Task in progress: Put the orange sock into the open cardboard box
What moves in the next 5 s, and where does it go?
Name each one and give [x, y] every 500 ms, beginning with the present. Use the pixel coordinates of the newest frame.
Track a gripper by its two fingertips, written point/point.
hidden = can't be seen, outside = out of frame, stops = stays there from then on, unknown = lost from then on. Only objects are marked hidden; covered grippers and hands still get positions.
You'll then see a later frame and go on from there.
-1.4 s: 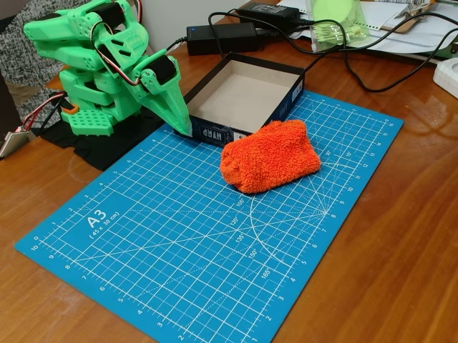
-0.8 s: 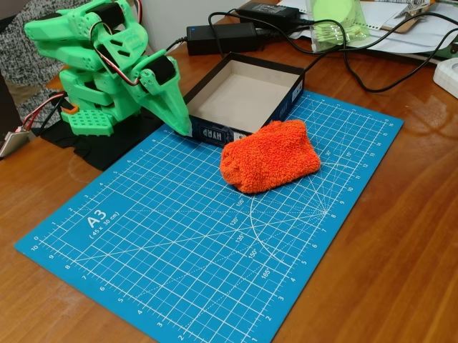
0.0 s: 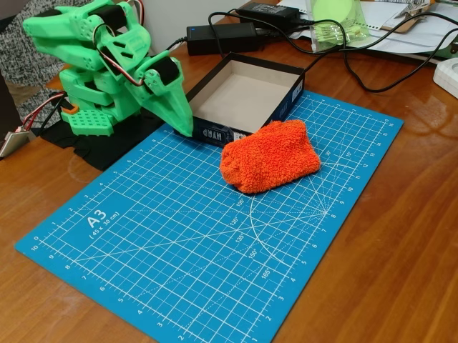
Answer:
orange sock: [270, 156] [270, 157] [270, 158] [269, 159] [268, 160] [267, 161] [267, 161] [271, 164] [278, 138] [272, 78] [254, 57]
gripper: [190, 134]/[190, 134] [210, 126]/[214, 125] [245, 157]/[256, 157] [240, 171]/[257, 177] [228, 115]/[234, 116] [222, 123]/[224, 124] [227, 139]/[252, 143] [238, 170]/[258, 180] [251, 164]/[252, 164] [256, 64]/[257, 63] [236, 67]/[237, 66]

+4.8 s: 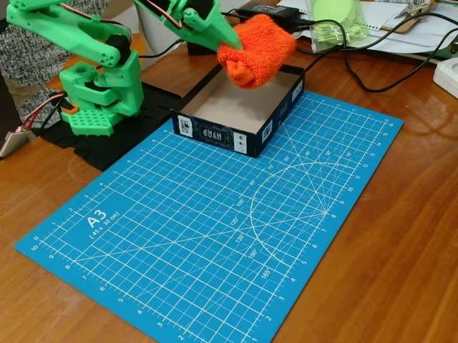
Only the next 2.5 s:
orange sock: [255, 51] [253, 67] [250, 83] [247, 96] [244, 97] [242, 98]
gripper: [240, 58]/[241, 57] [236, 68]/[260, 52] [232, 78]/[247, 70] [222, 71]/[245, 60] [215, 76]/[234, 62] [205, 119]/[219, 110]

